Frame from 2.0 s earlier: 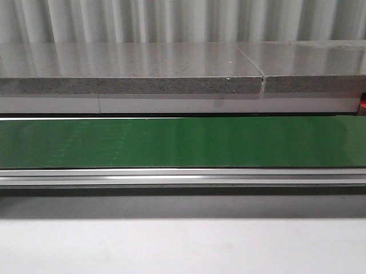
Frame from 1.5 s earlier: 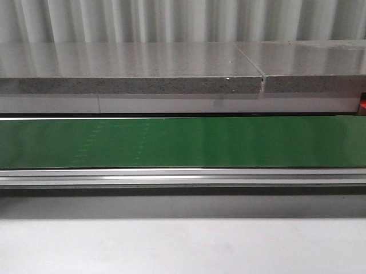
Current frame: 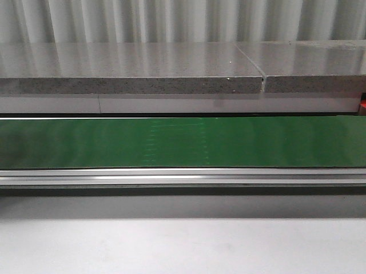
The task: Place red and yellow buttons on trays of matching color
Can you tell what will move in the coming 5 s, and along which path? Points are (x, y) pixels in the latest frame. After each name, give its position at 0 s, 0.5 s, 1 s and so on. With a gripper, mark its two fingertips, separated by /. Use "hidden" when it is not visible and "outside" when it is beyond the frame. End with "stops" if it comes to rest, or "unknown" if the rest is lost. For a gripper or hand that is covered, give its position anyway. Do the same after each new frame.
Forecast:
red push button: hidden (1, 148) (7, 126) (22, 123) (44, 123) (67, 122) (91, 122) (115, 122) (139, 122) (162, 121) (185, 121)

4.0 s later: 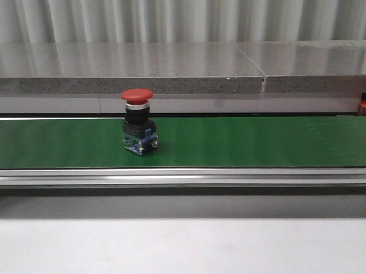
red push button: (139, 122) (162, 121) (185, 121) (208, 121) (233, 121) (256, 121) (280, 120) (303, 120) (328, 120) (348, 120) hidden
yellow push button: hidden hidden hidden hidden hidden (2, 132) (12, 126) (26, 119) (48, 118) (72, 118) (95, 117)

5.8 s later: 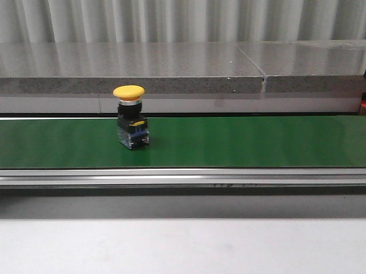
yellow push button: (132, 117) (153, 117) (176, 117) (198, 116) (221, 116) (242, 116) (266, 116) (289, 116) (313, 116) (337, 115) (354, 113)

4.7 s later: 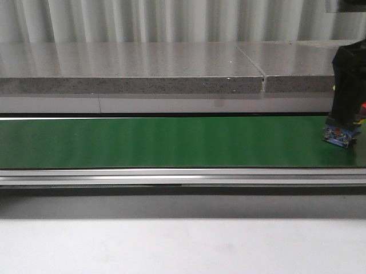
yellow push button: (346, 115) (359, 111) hidden hidden hidden hidden hidden hidden hidden hidden hidden
black robot gripper: (343, 124)/(337, 115) (351, 124)/(346, 117) outside outside outside outside outside outside outside outside outside

